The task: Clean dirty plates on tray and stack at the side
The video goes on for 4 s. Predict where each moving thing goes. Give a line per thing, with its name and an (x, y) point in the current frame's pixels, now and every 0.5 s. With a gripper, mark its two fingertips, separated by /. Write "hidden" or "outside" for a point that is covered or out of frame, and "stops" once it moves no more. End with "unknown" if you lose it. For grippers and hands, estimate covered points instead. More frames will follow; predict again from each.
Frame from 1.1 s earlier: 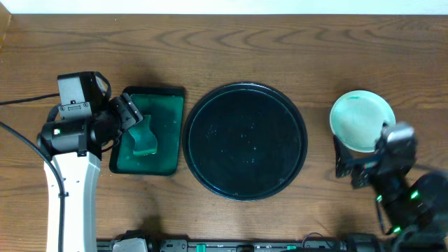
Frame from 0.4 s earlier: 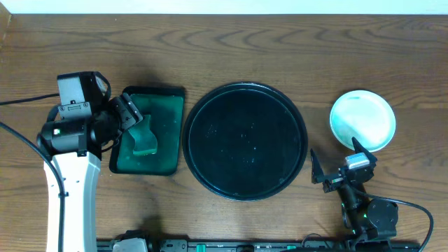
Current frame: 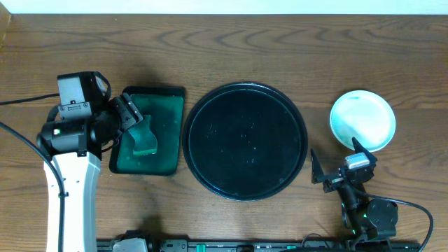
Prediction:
robot's left gripper: (111, 120)/(136, 105) (112, 120)/(137, 105) (120, 108)/(151, 109) (126, 134)/(158, 138) (132, 141)/(161, 143) stops

